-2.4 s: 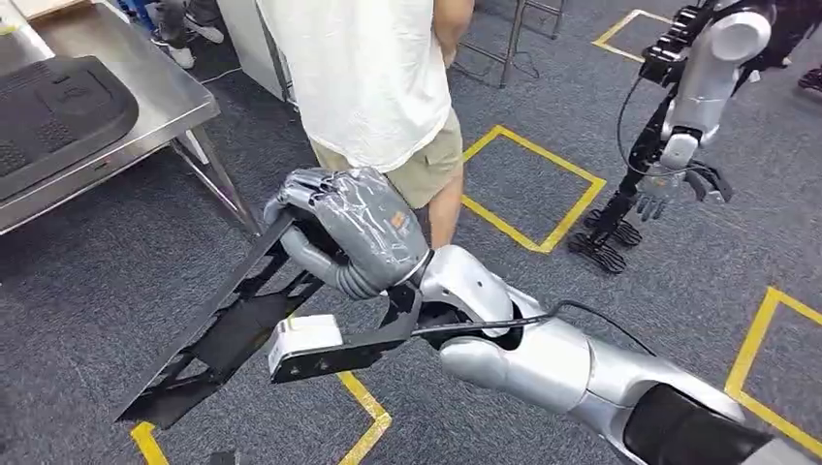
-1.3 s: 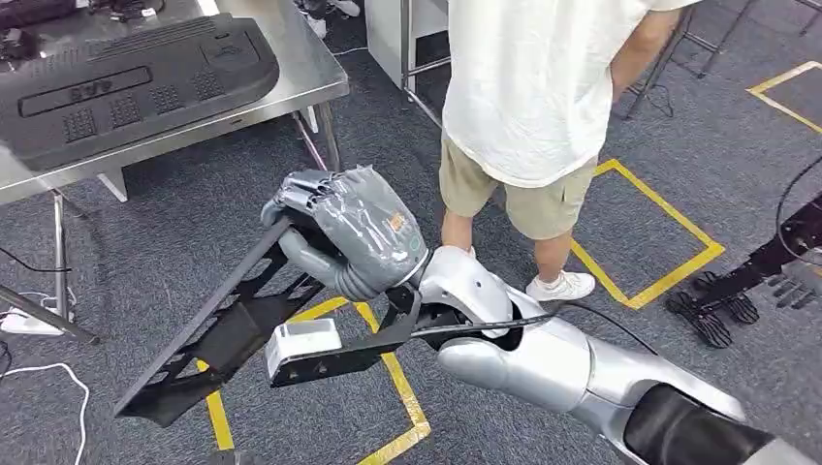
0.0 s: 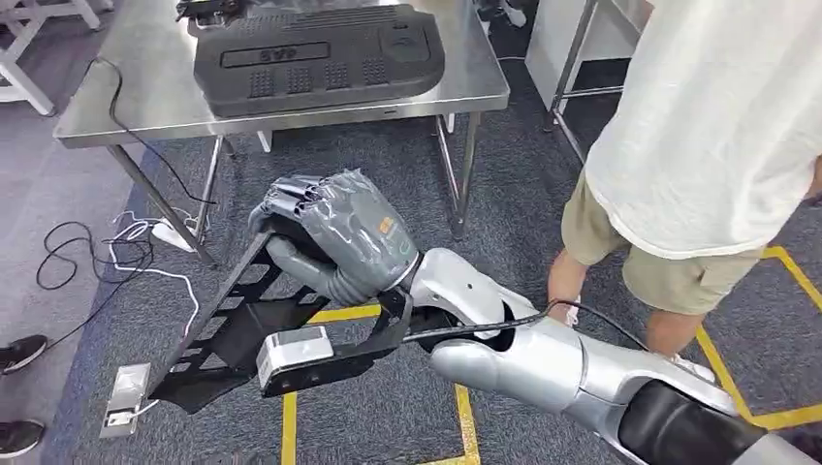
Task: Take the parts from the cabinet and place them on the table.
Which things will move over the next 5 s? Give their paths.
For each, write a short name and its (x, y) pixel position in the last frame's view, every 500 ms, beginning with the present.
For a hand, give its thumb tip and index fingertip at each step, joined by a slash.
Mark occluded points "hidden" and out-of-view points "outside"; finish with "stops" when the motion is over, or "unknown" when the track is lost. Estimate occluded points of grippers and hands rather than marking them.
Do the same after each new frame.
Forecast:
black perforated plastic panel: (248, 312) (249, 308) (254, 304) (252, 303) (262, 290) (260, 294) (263, 295) (269, 295) (272, 293) (273, 290) (278, 288)
right robot hand: (274, 244)/(254, 224) (284, 240)/(265, 218) (284, 235)/(265, 215) (285, 231)/(267, 211) (281, 237)/(262, 214) (283, 237)/(264, 216) (281, 236)/(262, 215) (288, 236)/(268, 215) (292, 237)/(272, 216) stops

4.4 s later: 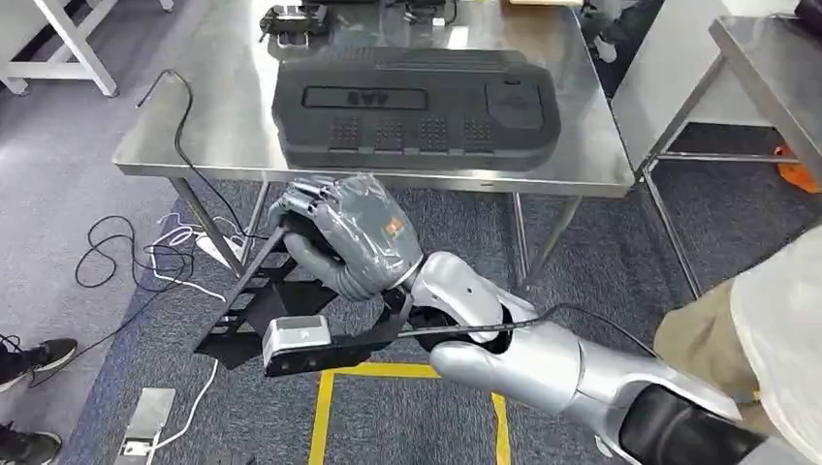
black perforated plastic panel: (272, 290) (277, 289) (285, 281) (296, 264) (310, 241) (326, 215) (341, 188) (353, 157) (356, 140) (356, 128) (356, 116)
right robot hand: (290, 239)/(271, 217) (293, 237)/(275, 215) (302, 228)/(285, 206) (319, 207)/(302, 186) (343, 181)/(327, 160) (371, 150)/(356, 128) (396, 119)/(382, 96) (413, 85)/(396, 61) (422, 58)/(405, 39) (429, 33)/(412, 19) (435, 8)/(419, 0)

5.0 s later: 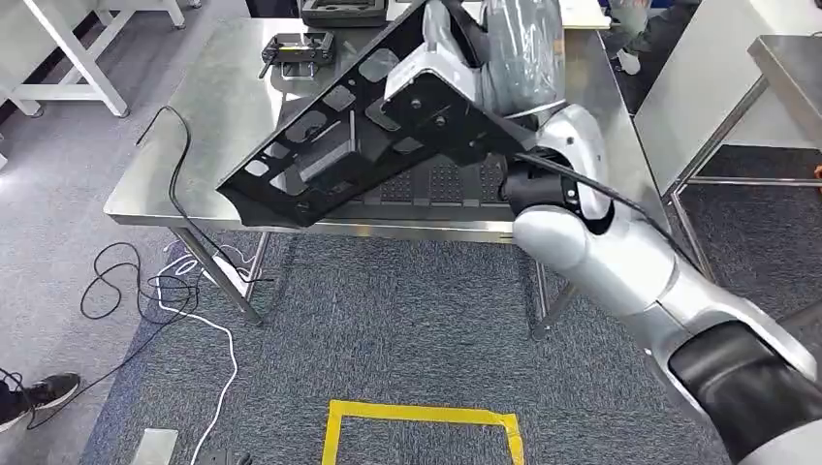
black perforated plastic panel: (356, 116) (359, 111) (364, 109) (366, 109) (369, 106) (369, 98) (369, 89) (370, 85) (371, 83) (373, 80) (378, 74)

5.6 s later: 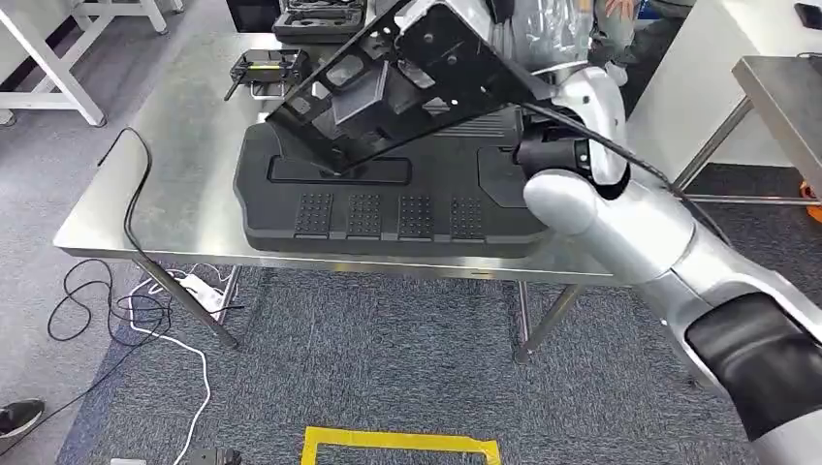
black perforated plastic panel: (383, 68) (387, 60) (387, 60) (384, 55) (372, 28) (372, 8) hidden hidden hidden (376, 92) (380, 126)
right robot hand: outside outside outside outside outside outside outside outside outside (302, 100)/(283, 64) (289, 130)/(267, 90)

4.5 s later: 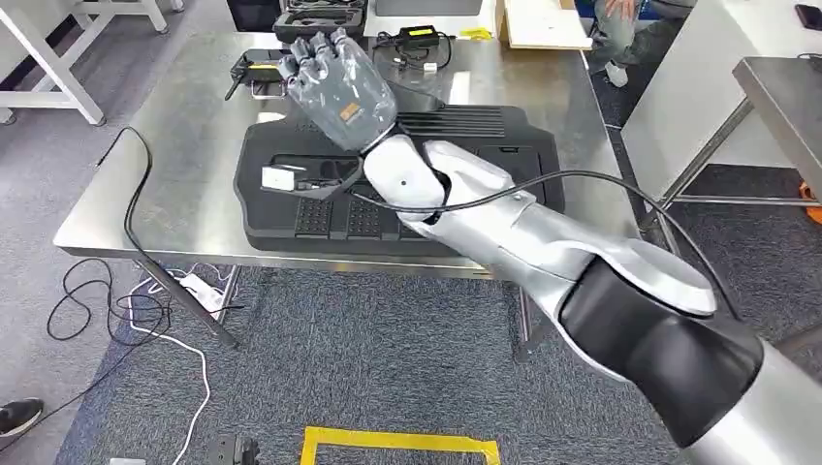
black perforated plastic panel: (376, 92) (380, 126) (384, 149) (387, 171) (390, 189) (389, 192) stops
right robot hand: (302, 100)/(283, 64) (289, 130)/(267, 90) (281, 145)/(269, 88) (272, 160)/(270, 86) (252, 144)/(271, 60) (268, 60)/(316, 3) (312, 0)/(398, 0) (366, 78)/(489, 0) (411, 113)/(539, 0) (431, 160)/(547, 30) (446, 182)/(559, 48)

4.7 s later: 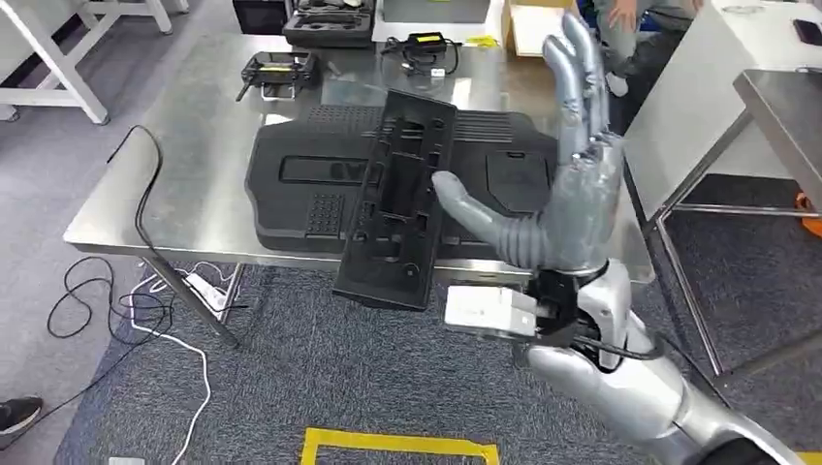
black perforated plastic panel: (399, 197) (388, 198) (380, 199) (384, 196) (389, 193) (394, 187) (390, 179) (377, 166) (371, 154) (370, 142) (384, 130)
right robot hand: (439, 179)/(550, 42) (450, 184)/(565, 52) (461, 189)/(580, 60) (473, 187)/(596, 62) (484, 186)/(613, 64) (497, 193)/(634, 67) (497, 200)/(638, 64) (560, 227)/(670, 72) (594, 235)/(694, 72) (607, 231)/(713, 67) (622, 225)/(735, 61)

